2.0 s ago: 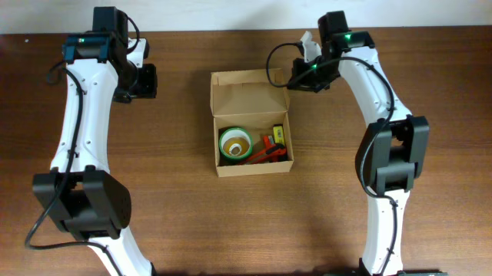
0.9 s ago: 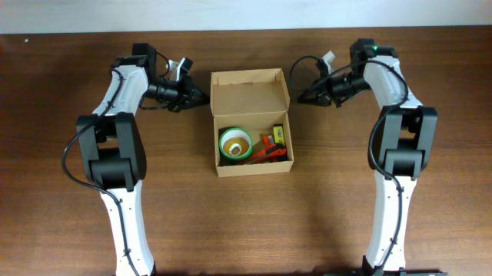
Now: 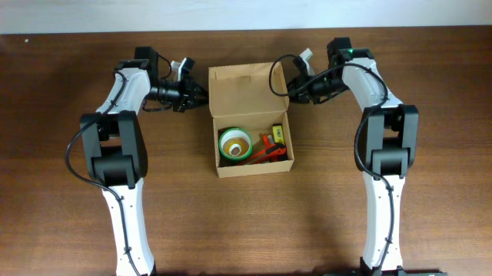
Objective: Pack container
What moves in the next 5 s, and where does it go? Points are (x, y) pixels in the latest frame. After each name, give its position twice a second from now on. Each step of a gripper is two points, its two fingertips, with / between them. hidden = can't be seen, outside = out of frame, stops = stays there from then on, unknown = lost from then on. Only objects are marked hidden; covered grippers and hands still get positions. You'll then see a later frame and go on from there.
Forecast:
cardboard box with hinged lid: (251, 120) (250, 116) (250, 122) (249, 128) (250, 137) (252, 143) stops
robot's left gripper: (215, 97)/(215, 97) (215, 80)/(215, 80) (209, 74)/(209, 74) (229, 92)/(229, 92) (216, 84)/(216, 84) (214, 109)/(214, 109) (206, 130)/(206, 130) (220, 153)/(220, 153) (221, 158)/(221, 158) (202, 126)/(203, 126) (126, 76)/(134, 75)
robot's right gripper: (277, 96)/(277, 96) (276, 83)/(276, 83) (281, 73)/(281, 73) (267, 69)/(267, 69) (278, 87)/(278, 87) (284, 102)/(284, 102) (287, 141)/(287, 141) (283, 146)/(283, 146) (285, 157)/(285, 157) (302, 89)/(302, 89) (363, 68)/(363, 68)

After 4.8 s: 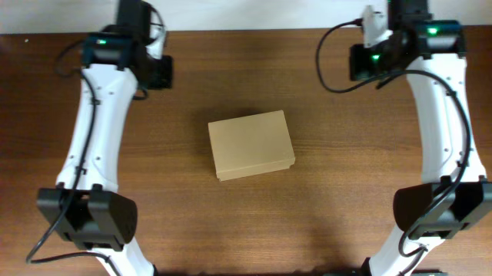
robot's left gripper: (153, 79)/(157, 79) (105, 77)/(147, 74) (105, 77)/(147, 75) (105, 77)/(147, 75) (105, 77)/(147, 75) (105, 77)/(147, 75) (105, 77)/(147, 75) (105, 77)/(147, 75) (105, 77)/(147, 75) (105, 77)/(147, 75) (79, 64)/(137, 63)
robot's right gripper: (352, 69)/(352, 69) (355, 69)/(372, 69) (345, 72)/(382, 72) (345, 72)/(382, 72) (351, 45)/(391, 43) (364, 93)/(415, 85) (354, 157)/(400, 151) (356, 159)/(402, 155) (346, 167)/(388, 163) stops

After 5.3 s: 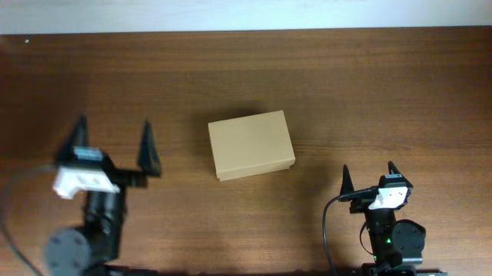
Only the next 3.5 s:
robot's left gripper: (89, 117)/(148, 122) (126, 151)/(172, 157) (126, 162)/(170, 166) (131, 169)/(173, 171) stops

